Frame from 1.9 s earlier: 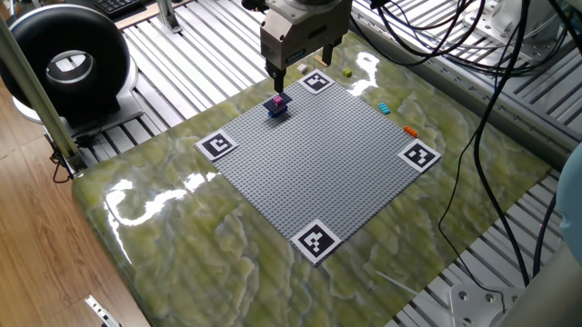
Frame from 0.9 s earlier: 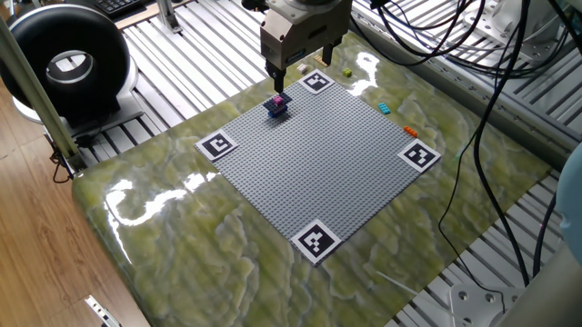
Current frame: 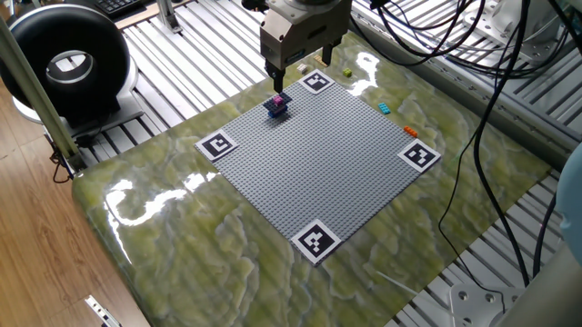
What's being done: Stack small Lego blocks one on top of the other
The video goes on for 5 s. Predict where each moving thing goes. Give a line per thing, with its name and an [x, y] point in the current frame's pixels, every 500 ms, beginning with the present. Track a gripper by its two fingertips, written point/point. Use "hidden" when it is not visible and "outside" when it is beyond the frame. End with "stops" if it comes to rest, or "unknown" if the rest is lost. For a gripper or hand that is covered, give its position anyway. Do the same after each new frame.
gripper: [281, 91]/[325, 67] [292, 84]/[306, 77] [296, 80]/[300, 78] [301, 80]/[306, 78] [305, 81]/[309, 78] [306, 80]/[310, 77] [306, 82]/[309, 79] [303, 85]/[307, 82] stops

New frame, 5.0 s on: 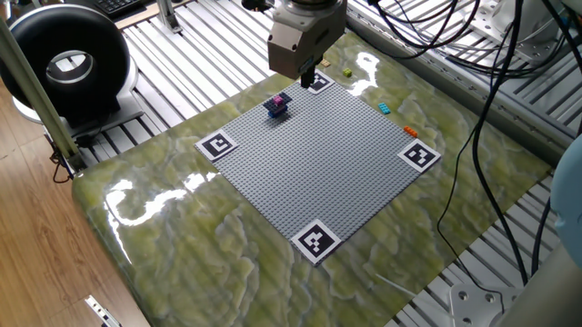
gripper: [307, 87]/[310, 84] [312, 88]/[315, 85] [304, 86]/[306, 83] [295, 79]/[298, 76] [285, 61]/[287, 57] [283, 59]/[285, 56] [280, 62]/[282, 59] [290, 47]/[293, 44] [293, 47]/[295, 44] stops

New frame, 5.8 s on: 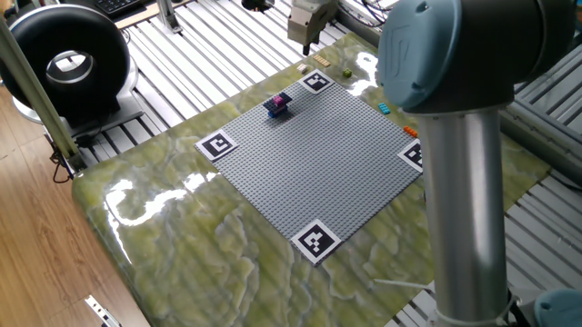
gripper: [303, 56]/[311, 46] [303, 58]/[308, 54] [291, 63]/[300, 55] [291, 65]/[301, 56] [292, 66]/[301, 57] [307, 59]/[312, 55] [324, 58]/[327, 54] [329, 59]/[332, 54] [334, 62]/[336, 59] [335, 63]/[337, 61] [342, 68]/[341, 63]

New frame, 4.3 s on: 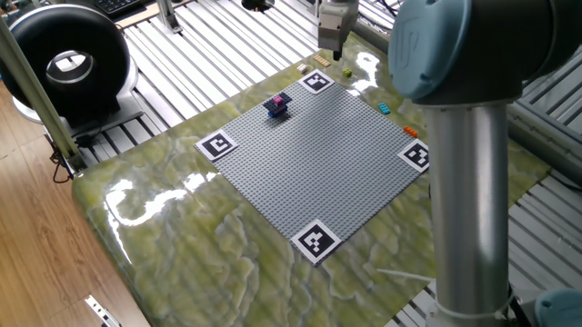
gripper: [333, 62]/[335, 60] [339, 68]/[339, 63] [346, 73]/[342, 62] [346, 76]/[341, 65] [344, 79]/[339, 68] [345, 81]/[340, 70] [344, 77]/[341, 71] [341, 74]/[338, 68] [341, 77]/[335, 65] [339, 76]/[337, 71] [339, 76]/[337, 71]

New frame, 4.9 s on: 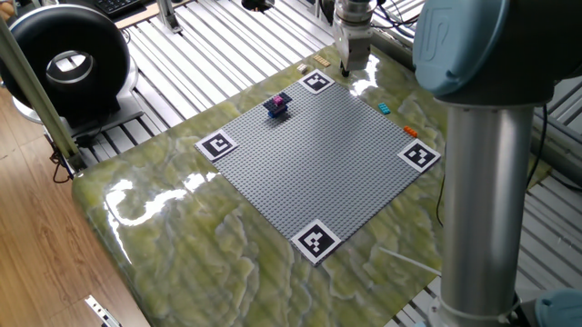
lime green Lego brick: [346, 71] [346, 71] [346, 71] [347, 71] [346, 70] [336, 66] [326, 63] [318, 59] [313, 58] [307, 63] [301, 69]
gripper: [339, 77]/[337, 71] [340, 76]/[338, 70] [341, 76]/[339, 70] [342, 74]/[341, 71] [341, 73]/[340, 70] [332, 70]/[333, 67] [313, 62]/[315, 60] [307, 61]/[310, 59] [309, 59]/[312, 57] [307, 62]/[309, 60] [289, 73]/[292, 71]

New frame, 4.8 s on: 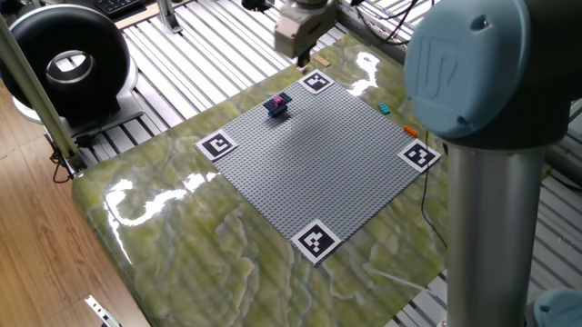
lime green Lego brick: [305, 64] [295, 75] [284, 85] [277, 93] stops
gripper: [299, 67]/[302, 65] [281, 78]/[285, 76] [271, 89]/[275, 87] [274, 96]/[278, 93] stops

